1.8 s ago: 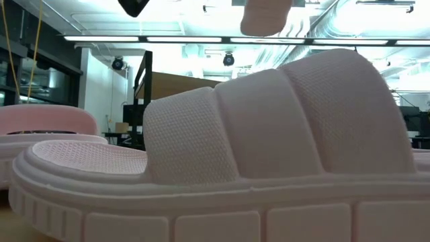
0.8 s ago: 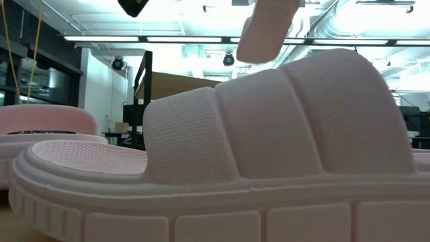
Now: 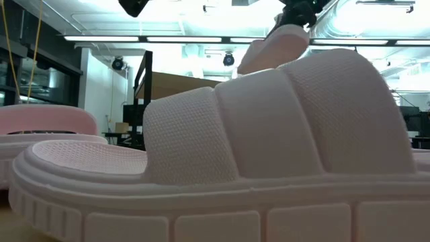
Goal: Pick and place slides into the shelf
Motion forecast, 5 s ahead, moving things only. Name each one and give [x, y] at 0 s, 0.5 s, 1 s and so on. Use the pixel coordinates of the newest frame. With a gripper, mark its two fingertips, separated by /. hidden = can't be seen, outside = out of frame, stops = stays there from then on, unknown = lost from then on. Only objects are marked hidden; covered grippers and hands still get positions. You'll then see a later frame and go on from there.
pink slide sandal: [273, 53] [276, 55] [278, 62] [283, 73] [286, 77] hidden hidden hidden hidden hidden hidden
robot's right gripper: [264, 41]/[264, 41] [264, 43]/[264, 43] [261, 63]/[261, 63] [268, 68]/[268, 68] [272, 70]/[272, 70] [277, 74]/[277, 74] [279, 75]/[279, 75] [282, 73]/[278, 76] [282, 72]/[278, 76] [277, 61]/[272, 66] [272, 53]/[269, 60]

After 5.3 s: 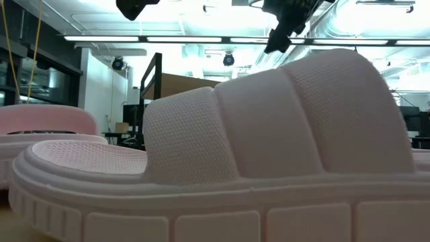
robot's left gripper: outside [161, 6]/outside outside outside outside outside outside [98, 18]/outside [90, 33]/[78, 26] [79, 43]/[69, 43] [64, 39]/[54, 37]
robot's right gripper: [270, 41]/[266, 51] [270, 20]/[262, 34] [266, 14]/[258, 28] outside/[255, 10] outside/[254, 4] outside/[251, 6] [250, 8]/[247, 19] [248, 30]/[246, 39] [253, 20]/[249, 31] [254, 19]/[249, 30] [263, 7]/[255, 20]

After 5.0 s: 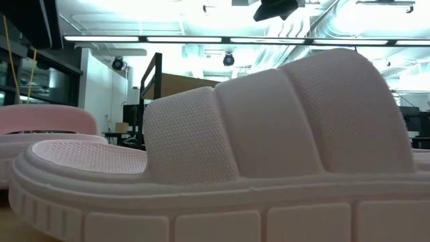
pink slide sandal: [42, 147] [42, 147] [42, 147] [42, 147] [42, 147] [42, 147] [41, 146] [40, 144] [39, 140] [37, 134] [35, 112]
robot's left gripper: [64, 39]/[54, 37] [42, 63]/[26, 70] [51, 64]/[37, 70] [44, 79]/[28, 91] [52, 79]/[39, 90] [59, 78]/[47, 89] [53, 105]/[44, 121] [56, 110]/[48, 123] [48, 116]/[48, 117] [47, 116]/[47, 117] [44, 101]/[44, 102]

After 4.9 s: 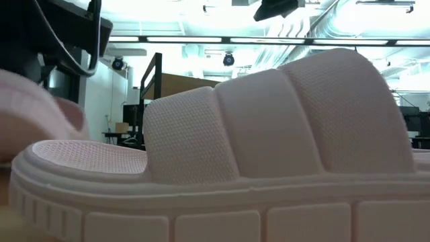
pink slide sandal: [32, 122] [48, 75] [88, 50] [142, 31] [173, 14] [190, 6] [197, 7] [202, 1] [204, 1] [207, 1] [212, 0]
robot's left gripper: [43, 107]/[43, 108] [82, 67]/[81, 68] [130, 44]/[130, 45] [158, 39]/[158, 39] outside [193, 0]/[194, 1] outside outside outside outside outside
robot's right gripper: [264, 7]/[256, 20] [268, 22]/[262, 30] [274, 35]/[268, 38] [285, 18]/[276, 18] [284, 7]/[276, 7] outside outside outside outside outside outside

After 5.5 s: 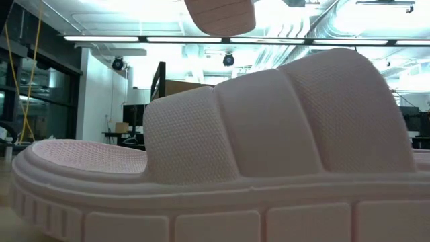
pink slide sandal: [216, 0] [211, 0] [210, 0] [233, 13] [236, 0] [226, 8] [225, 15] [234, 21] [241, 27] [241, 35] [242, 42]
robot's right gripper: outside outside outside outside outside outside outside outside outside [256, 9]/[253, 10] [257, 17]/[255, 17]

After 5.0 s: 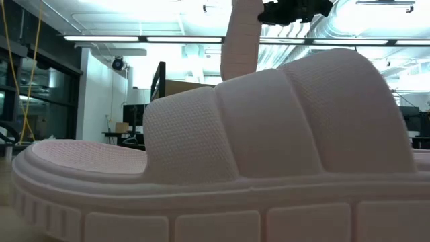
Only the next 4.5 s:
pink slide sandal: [242, 42] [242, 54] [245, 61] [251, 62] [255, 64] [257, 65] [258, 67] [260, 71] [261, 83] [262, 91]
robot's right gripper: [257, 17]/[255, 17] [256, 28]/[254, 28] [262, 38]/[260, 39] [275, 45]/[272, 47] [277, 49]/[272, 52] [280, 56]/[273, 61] [284, 60]/[275, 67] [286, 67]/[278, 73] [293, 80]/[287, 83] [285, 71]/[279, 76]

